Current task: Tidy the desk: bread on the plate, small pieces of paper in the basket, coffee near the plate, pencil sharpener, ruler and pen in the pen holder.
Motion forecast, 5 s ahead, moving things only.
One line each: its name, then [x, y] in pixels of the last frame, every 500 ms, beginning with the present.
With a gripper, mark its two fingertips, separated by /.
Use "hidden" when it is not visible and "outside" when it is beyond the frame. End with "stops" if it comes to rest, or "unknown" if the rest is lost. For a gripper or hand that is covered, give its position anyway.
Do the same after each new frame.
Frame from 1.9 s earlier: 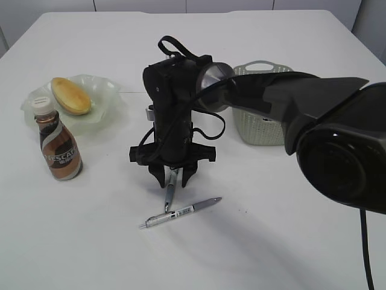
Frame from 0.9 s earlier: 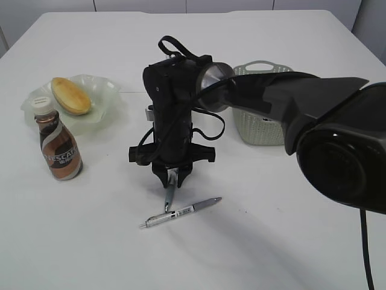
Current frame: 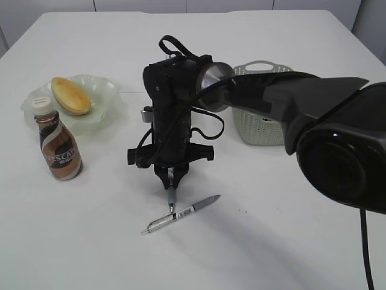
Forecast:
clear pen with light blue grip: [171, 178] [165, 167] [160, 145] [150, 123] [127, 91] [103, 39] [113, 36] [135, 37] [157, 37] [175, 38] [174, 40]
robot's right gripper: [166, 185]/[170, 185] [160, 177]/[165, 176] [158, 152]/[163, 151] [148, 131]/[152, 130] [127, 99]/[131, 97] [100, 44]/[105, 42] [113, 40]/[117, 38] [166, 16]/[171, 15] [172, 40]/[176, 38] [174, 42]/[178, 40] [174, 48]/[178, 47]

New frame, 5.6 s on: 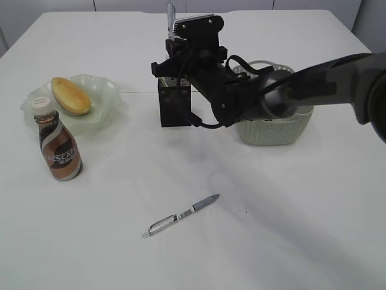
clear pen with light blue grip: [173, 42] [179, 52] [181, 55] [181, 58] [181, 56] [182, 54] [182, 54] [181, 58] [180, 91] stops
robot's right gripper: [170, 46]/[173, 46] [180, 56]/[184, 55] [179, 58]/[183, 58] [179, 65]/[183, 64] [179, 63]/[183, 63] [179, 61]/[183, 60] [179, 58]/[182, 57] [178, 58]/[183, 57] [175, 60]/[184, 58] [173, 27]/[184, 25] [178, 36]/[189, 34]

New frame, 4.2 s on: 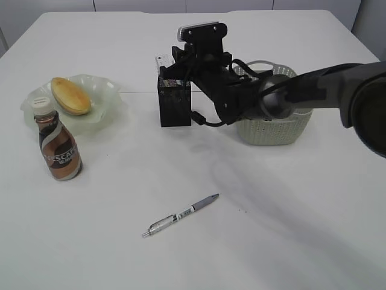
robot's right gripper: [174, 51]/[184, 49] [174, 28]/[185, 25] [172, 51]/[184, 50] [188, 94]/[200, 92] [123, 63]/[139, 69] [119, 57]/[135, 64] [113, 53]/[129, 60] [124, 61]/[139, 66] [129, 64]/[144, 68] [194, 84]/[204, 78] [221, 85]/[223, 74]

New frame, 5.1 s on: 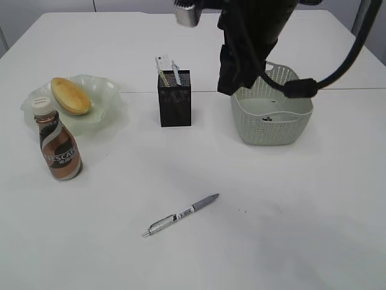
robot's right gripper: [223, 92]/[224, 80] [201, 162]/[200, 150] [197, 176]/[197, 164] [193, 186]/[185, 162] [191, 191]/[180, 166] [193, 214]/[180, 191] [196, 225]/[181, 203] [190, 218]/[176, 195] [192, 219]/[178, 196] [197, 221]/[182, 199] [199, 225]/[185, 203]

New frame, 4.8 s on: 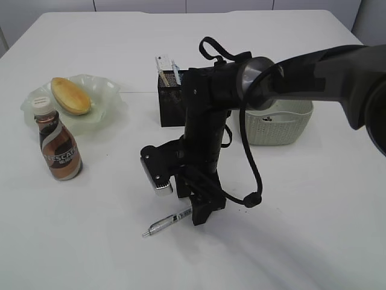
clear pen with gray grip: [181, 215] [181, 215] [181, 215] [181, 215] [181, 215] [181, 214] [180, 213] [180, 208] [179, 205] stops
robot's right gripper: [196, 221]/[182, 199] [201, 229]/[187, 206] [199, 229]/[185, 207] [192, 234]/[179, 211] [187, 236]/[175, 215] [182, 230]/[173, 211] [179, 228]/[171, 211] [175, 220]/[171, 210] [178, 220]/[173, 210] [177, 216]/[176, 212] [176, 213]/[175, 210]

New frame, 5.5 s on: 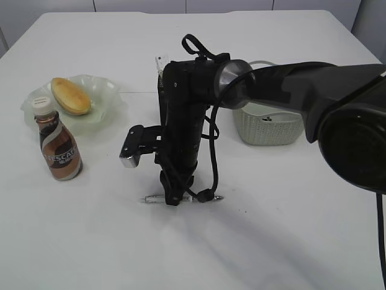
clear pen with gray grip: [182, 199] [182, 187] [182, 175] [177, 150] [175, 118] [173, 91] [167, 65] [162, 33] [180, 16] [177, 26] [176, 38]
robot's right gripper: [174, 203]/[174, 199] [173, 192]/[174, 189] [171, 176]/[172, 173] [164, 148]/[167, 146] [164, 119]/[167, 117] [164, 77]/[168, 76] [158, 66]/[162, 64] [154, 23]/[158, 20] [173, 7]/[177, 5] [171, 14]/[175, 12] [172, 31]/[175, 30]

